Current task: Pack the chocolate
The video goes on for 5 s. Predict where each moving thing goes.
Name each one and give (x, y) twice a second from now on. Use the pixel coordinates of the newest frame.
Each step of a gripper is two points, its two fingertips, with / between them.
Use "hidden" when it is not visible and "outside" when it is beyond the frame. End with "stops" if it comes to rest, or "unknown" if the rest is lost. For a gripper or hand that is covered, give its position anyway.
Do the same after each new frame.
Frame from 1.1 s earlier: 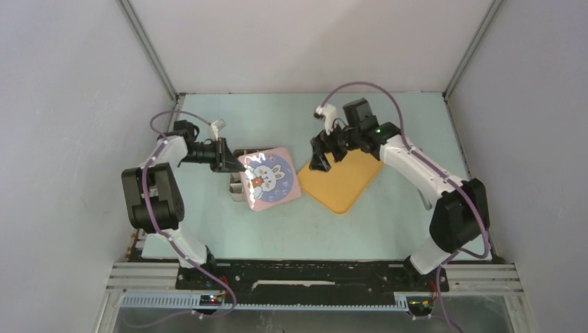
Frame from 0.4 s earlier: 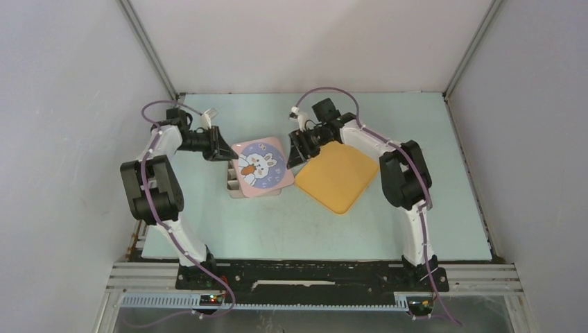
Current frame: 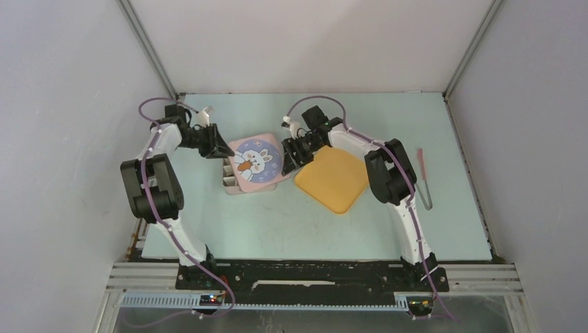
pink lid with rabbit picture: (258, 162) (255, 164) (252, 164) (253, 167) (276, 184) (276, 185) (273, 185) (270, 176) (268, 171) stops
square tin box with dividers: (249, 168) (249, 168) (250, 168) (253, 172) (277, 189) (276, 189) (274, 188) (270, 180) (268, 176) stops
robot's left gripper: (230, 155)/(233, 154) (213, 153)/(225, 151) (218, 162)/(232, 158) (229, 172)/(241, 169) (250, 192)/(261, 193) (246, 191)/(258, 192) (243, 180)/(256, 181) (243, 164)/(254, 165) (247, 157)/(257, 157) (253, 151)/(262, 152) (254, 152)/(263, 153)
robot's right gripper: (283, 174)/(291, 170) (278, 173)/(285, 170) (272, 175)/(279, 173) (273, 184)/(279, 183) (296, 199)/(303, 197) (296, 190)/(303, 186) (294, 181)/(299, 178) (291, 173)/(295, 172) (291, 171)/(296, 170) (304, 152)/(313, 151) (301, 149)/(309, 148)

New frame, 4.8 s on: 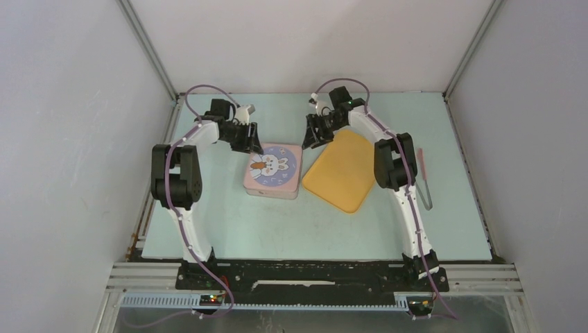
robot's left gripper: (254, 152)/(263, 153) (254, 152)/(263, 152) (257, 152)/(267, 152) (258, 152)/(268, 153) (250, 142)/(262, 145) (260, 163)/(262, 164) (260, 166)/(261, 165) (266, 149)/(267, 148) (260, 142)/(262, 141) (262, 187)/(263, 186) (247, 166)/(252, 166)
robot's right gripper: (302, 148)/(310, 147) (300, 152)/(307, 152) (289, 157)/(292, 160) (297, 168)/(300, 169) (299, 165)/(306, 164) (293, 163)/(293, 163) (295, 173)/(295, 173) (274, 193)/(274, 193) (278, 193)/(278, 193) (282, 185)/(282, 185) (298, 163)/(300, 162)

